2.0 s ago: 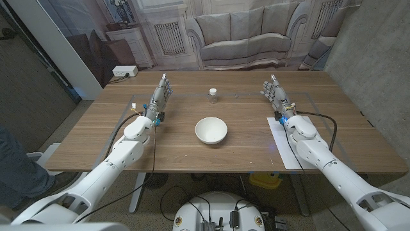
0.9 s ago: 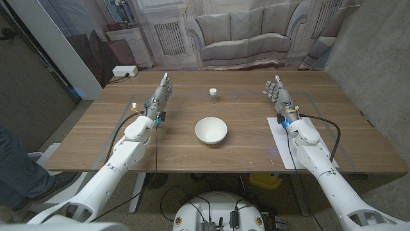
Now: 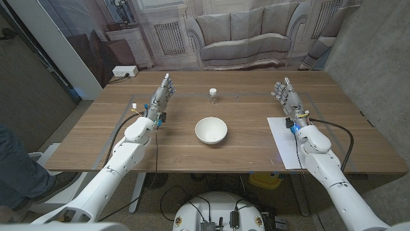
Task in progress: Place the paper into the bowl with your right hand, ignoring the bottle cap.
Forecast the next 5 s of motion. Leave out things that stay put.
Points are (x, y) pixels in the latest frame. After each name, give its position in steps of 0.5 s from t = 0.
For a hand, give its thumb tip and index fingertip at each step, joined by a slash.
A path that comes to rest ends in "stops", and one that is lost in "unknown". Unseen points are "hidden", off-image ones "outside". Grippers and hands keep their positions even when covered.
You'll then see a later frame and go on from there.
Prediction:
right robot hand: (286, 78)/(277, 83) (290, 80)/(281, 85) (294, 81)/(285, 85) (298, 82)/(289, 86) (302, 84)/(292, 88) (304, 87)/(294, 90) (308, 90)/(297, 93) (311, 94)/(301, 96) (315, 98)/(304, 99) (316, 101)/(306, 102) (316, 103)/(306, 103)

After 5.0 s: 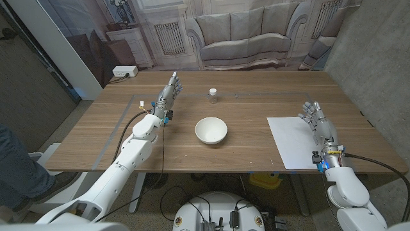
right robot hand: (316, 103)/(306, 103) (314, 104)/(305, 104) (310, 105)/(304, 104) (307, 107)/(304, 105) (304, 107)/(303, 105) (300, 109)/(302, 105) (296, 111)/(301, 106) (293, 114)/(301, 108) (292, 116)/(301, 109) stops

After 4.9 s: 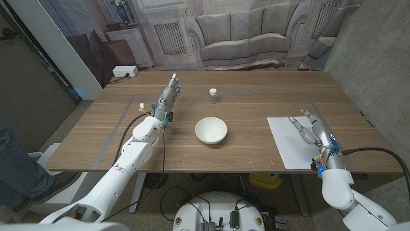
right robot hand: (290, 117)/(301, 110) (288, 118)/(301, 110) (288, 118)/(301, 110) (286, 119)/(299, 111) (284, 120)/(298, 113) (283, 122)/(297, 114) (282, 124)/(296, 116) (283, 126)/(296, 118) (283, 128)/(297, 119) (282, 131)/(297, 120) (282, 133)/(297, 121)

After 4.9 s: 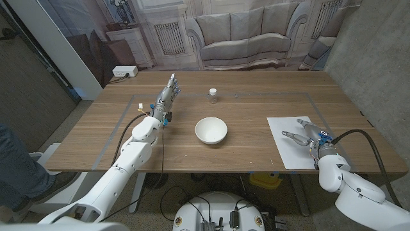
right robot hand: (282, 132)/(297, 121) (282, 134)/(298, 122) (282, 135)/(298, 123) (282, 136)/(299, 124) (283, 137)/(299, 125) (283, 138)/(299, 126) (283, 139)/(299, 128) (286, 139)/(299, 128) (289, 138)/(299, 128) (291, 137)/(299, 128) (293, 138)/(299, 129)

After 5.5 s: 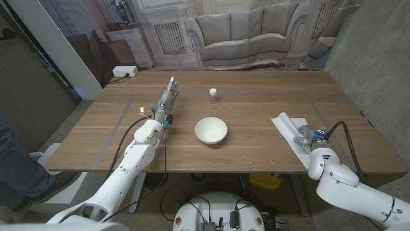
white paper sheet: (302, 139) (300, 136) (299, 133) (296, 130) (291, 126) (288, 123) (284, 119) (280, 116) (274, 114) (269, 111) (264, 109)
left robot hand: (172, 78)/(176, 83) (171, 78)/(175, 83) (170, 78)/(174, 83) (168, 77)/(172, 83) (168, 76)/(171, 82) (167, 76)/(171, 81) stops
right robot hand: (294, 139)/(299, 130) (294, 135)/(298, 126) (293, 131)/(298, 122) (291, 128)/(297, 118) (288, 124)/(295, 114) (286, 122)/(292, 112) (282, 119)/(287, 108) (278, 116)/(283, 105) (273, 114)/(277, 103) (268, 111)/(271, 100) (263, 109)/(265, 98)

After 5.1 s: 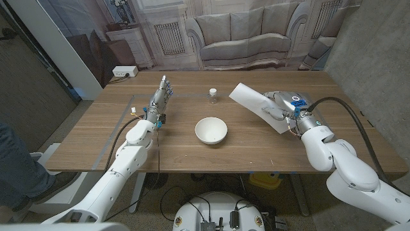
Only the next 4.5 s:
white paper sheet: (263, 108) (257, 107) (252, 106) (247, 106) (243, 106) (239, 107) (235, 109) (231, 110) (227, 113) (223, 115)
right robot hand: (262, 108)/(264, 98) (257, 108)/(258, 96) (252, 107)/(253, 95) (248, 107)/(248, 95) (244, 107)/(243, 95) (239, 108)/(238, 96) (235, 110)/(234, 97) (232, 112)/(229, 99) (229, 114)/(225, 101) (225, 116)/(221, 104)

